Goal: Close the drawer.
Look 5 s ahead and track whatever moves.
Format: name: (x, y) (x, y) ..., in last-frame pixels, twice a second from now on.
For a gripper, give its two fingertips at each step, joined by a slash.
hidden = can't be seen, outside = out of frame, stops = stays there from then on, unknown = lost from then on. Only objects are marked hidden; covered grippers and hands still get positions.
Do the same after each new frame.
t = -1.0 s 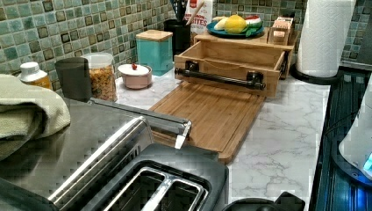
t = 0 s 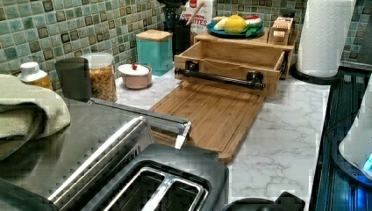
wooden drawer with black handle: (229, 68) (229, 68) (229, 68) (229, 68) (229, 68) (229, 68) (229, 68) (231, 66) (237, 60) (241, 56) (243, 53)
black robot gripper: (171, 31)/(174, 30) (181, 56)/(183, 53) (189, 80)/(192, 78) (198, 89)/(201, 87) (200, 92)/(202, 90) (211, 104)/(213, 101) (207, 92)/(209, 89) (210, 89)/(212, 87) (214, 80)/(216, 78) (220, 71)/(222, 69) (224, 65)/(226, 63)

